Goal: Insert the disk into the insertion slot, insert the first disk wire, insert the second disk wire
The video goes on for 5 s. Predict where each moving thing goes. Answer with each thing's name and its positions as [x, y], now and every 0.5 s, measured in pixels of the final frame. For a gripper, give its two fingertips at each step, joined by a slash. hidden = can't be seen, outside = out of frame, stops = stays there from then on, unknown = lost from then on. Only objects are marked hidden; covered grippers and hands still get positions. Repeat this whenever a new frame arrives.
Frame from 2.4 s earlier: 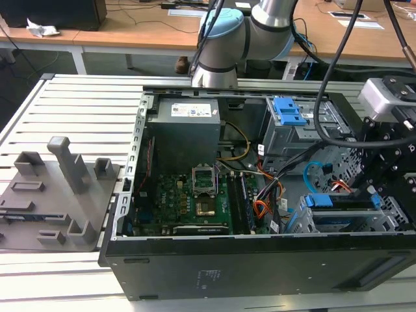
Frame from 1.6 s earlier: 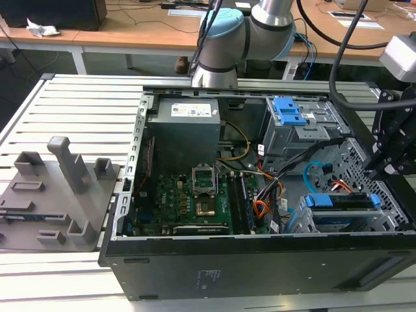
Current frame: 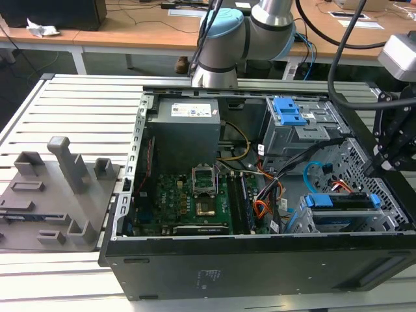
gripper: [372, 173]/[372, 173] [359, 179]/[359, 179] [350, 183]/[350, 183] [350, 183]/[350, 183] [350, 183]/[350, 183] [349, 182]/[350, 184] [346, 175]/[354, 191] [348, 172]/[356, 187] [351, 168]/[360, 183] stops

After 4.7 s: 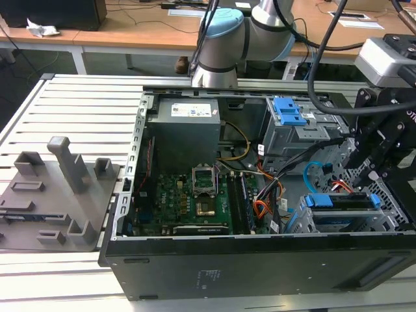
gripper: [351, 168]/[360, 183] [349, 169]/[362, 184] [345, 164]/[358, 178] [327, 157]/[339, 170] [321, 159]/[332, 172] [320, 163]/[331, 176] [324, 168]/[327, 171] [324, 168]/[327, 171] [330, 180]/[333, 183] [332, 186]/[335, 190] [334, 187]/[337, 191]

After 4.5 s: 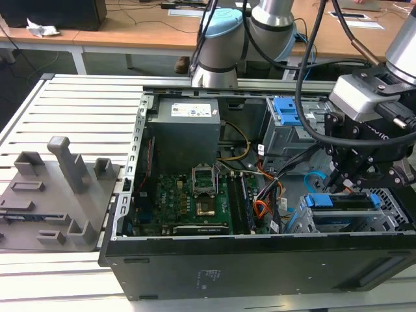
blue SATA cable: [316, 181] [317, 181] [318, 181] [319, 180] [320, 180] [321, 179] [321, 179] [322, 179] [324, 179] stops
gripper: [332, 186]/[335, 190] [334, 187]/[337, 191] [333, 187]/[336, 191] [333, 186]/[335, 190] [333, 186]/[335, 190] [333, 186]/[334, 189] [333, 185]/[334, 189] [333, 185]/[334, 189] [337, 186]/[339, 189] [337, 187]/[339, 191] [341, 188]/[342, 191]

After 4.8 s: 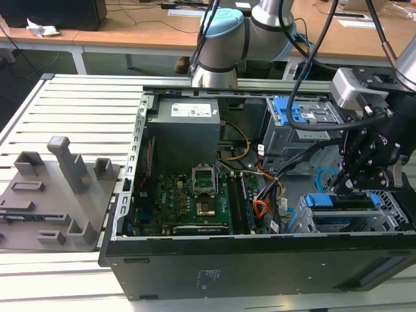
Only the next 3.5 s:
gripper: [340, 187]/[341, 191] [342, 188]/[343, 192] [342, 190]/[344, 193] [342, 192]/[343, 195] [342, 193]/[343, 197] [342, 193]/[344, 197] [345, 186]/[349, 194] [351, 182]/[352, 185]

